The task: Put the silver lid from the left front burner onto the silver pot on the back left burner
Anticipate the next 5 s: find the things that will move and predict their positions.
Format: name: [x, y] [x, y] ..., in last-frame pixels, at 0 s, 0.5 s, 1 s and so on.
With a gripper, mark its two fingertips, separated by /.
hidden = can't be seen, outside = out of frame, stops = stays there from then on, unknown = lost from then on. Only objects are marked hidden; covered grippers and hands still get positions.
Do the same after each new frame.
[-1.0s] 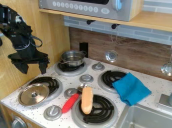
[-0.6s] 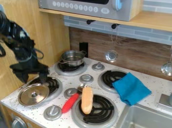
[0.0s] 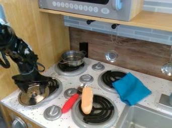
silver pot lid: [34, 95] [34, 95] [34, 96] [34, 96] [34, 96] [36, 96] [41, 92] [48, 84] [53, 75] [55, 75] [56, 69]
black robot gripper: [26, 93]/[42, 94] [28, 94]/[43, 95] [30, 94]/[41, 95] [30, 95]/[38, 95] [30, 95]/[37, 95] [33, 95]/[40, 95] [37, 91]/[44, 91] [44, 82]/[51, 82] [50, 74]/[56, 75] [53, 74]/[59, 75] [53, 69]/[59, 69]

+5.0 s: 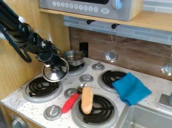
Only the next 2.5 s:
silver pot lid: [56, 69] [58, 62] [63, 57] [69, 54] [72, 51] [73, 53]
black robot gripper: [53, 69]/[59, 69] [56, 61]/[62, 62] [60, 56]/[66, 56] [68, 53]/[73, 53] [70, 49]/[76, 50] [71, 51]/[76, 51]

